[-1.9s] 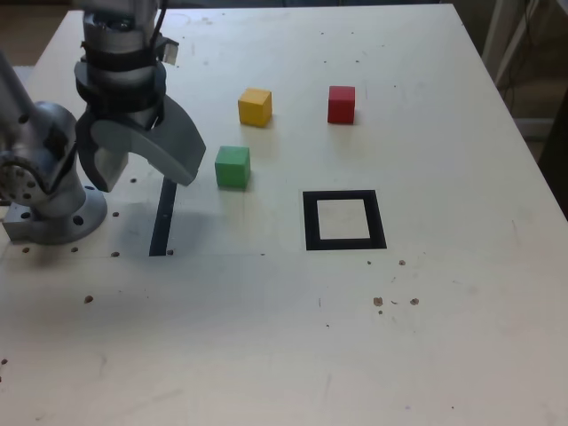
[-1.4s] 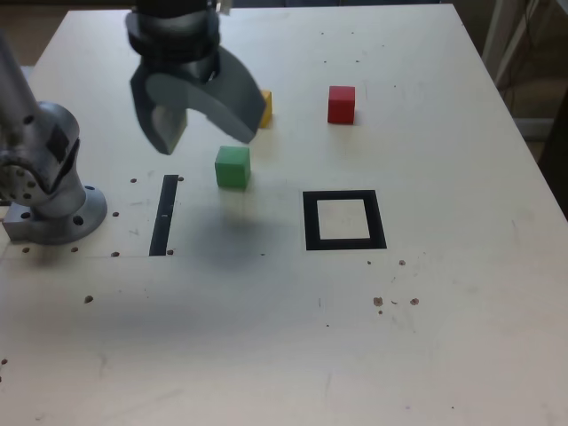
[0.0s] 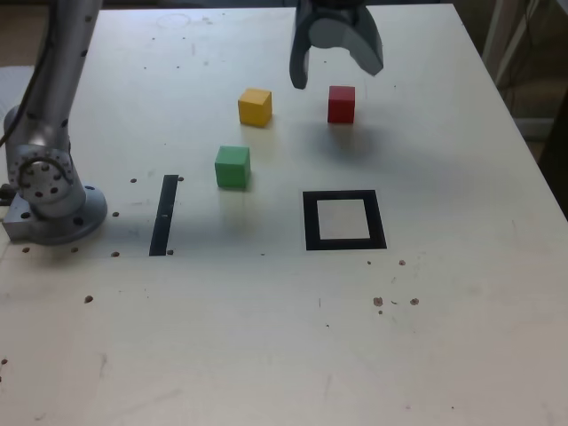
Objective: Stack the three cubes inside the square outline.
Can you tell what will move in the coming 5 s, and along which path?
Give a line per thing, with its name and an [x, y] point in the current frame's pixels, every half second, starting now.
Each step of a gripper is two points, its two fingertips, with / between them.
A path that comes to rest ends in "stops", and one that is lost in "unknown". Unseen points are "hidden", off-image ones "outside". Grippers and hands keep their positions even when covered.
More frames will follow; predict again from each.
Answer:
red cube: [342, 105] [342, 105] [342, 105] [339, 104] [335, 103] [327, 90] [329, 133] [337, 177] [342, 203] [344, 208] [346, 210]
gripper: [300, 88]/[375, 75] [307, 107]/[375, 101] [313, 112]/[375, 107] [315, 117]/[363, 116] [316, 120]/[357, 120] [306, 111]/[351, 109] [305, 157]/[355, 155] [312, 206]/[366, 201] [318, 231]/[370, 227] [305, 200]/[366, 189] [289, 157]/[361, 138]

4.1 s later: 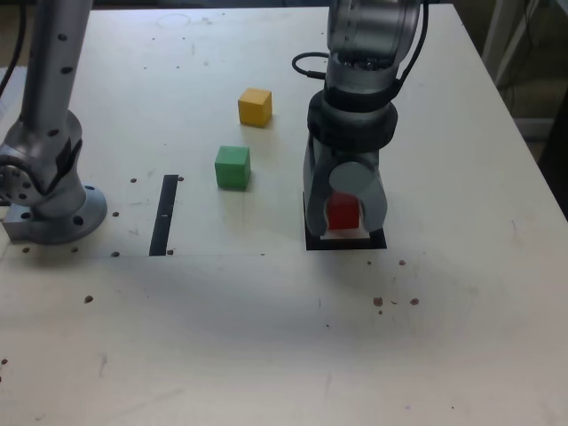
yellow cube: [255, 107] [255, 107] [255, 107] [255, 107] [255, 107] [257, 108] [260, 108] [263, 109] [263, 108] [261, 86] [288, 100]
gripper: [319, 235]/[371, 231] [302, 192]/[365, 179] [286, 148]/[360, 127] [258, 100]/[329, 84] [230, 89]/[297, 84] [224, 101]/[286, 102] [231, 110]/[286, 111] [238, 119]/[287, 120] [240, 124]/[281, 128] [238, 107]/[281, 107] [264, 127]/[316, 124]

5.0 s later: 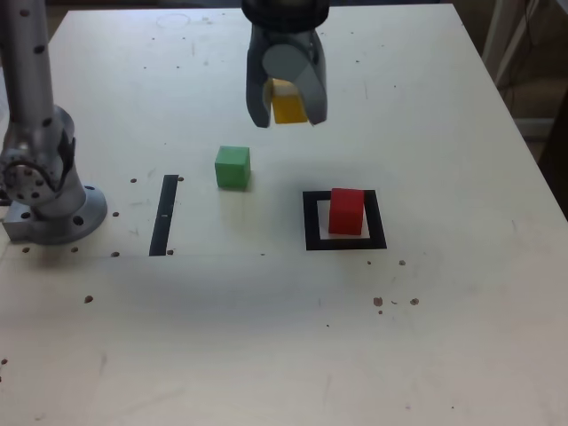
yellow cube: [288, 100] [308, 131] [327, 162] [341, 184] [344, 180] [346, 182] [347, 185] stops
gripper: [264, 127]/[316, 124] [282, 158]/[336, 157] [300, 188]/[356, 189] [313, 210]/[369, 211] [317, 207]/[372, 207] [319, 209]/[376, 210] [315, 211]/[381, 210] [286, 201]/[356, 197] [238, 182]/[311, 176] [191, 163]/[266, 154] [188, 167]/[259, 161]

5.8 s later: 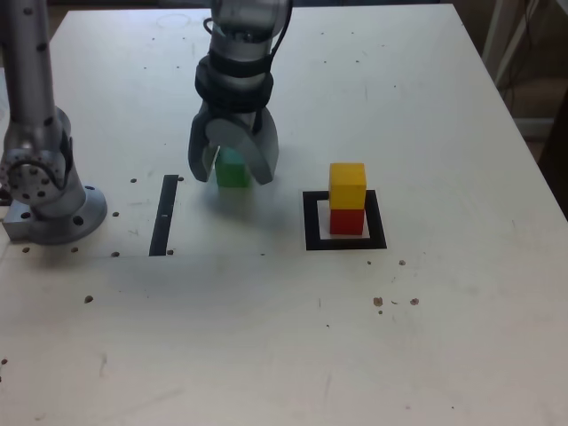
green cube: [233, 167] [233, 168] [237, 128] [256, 78] [323, 112] [348, 140] [346, 155] [349, 161] stops
gripper: [203, 181]/[264, 184] [205, 187]/[253, 192] [211, 152]/[261, 150] [227, 105]/[282, 99] [295, 138]/[352, 135] [320, 165]/[378, 165] [318, 179]/[376, 181] [319, 185]/[378, 188] [315, 168]/[394, 162] [220, 122]/[313, 97] [139, 163]/[221, 143]

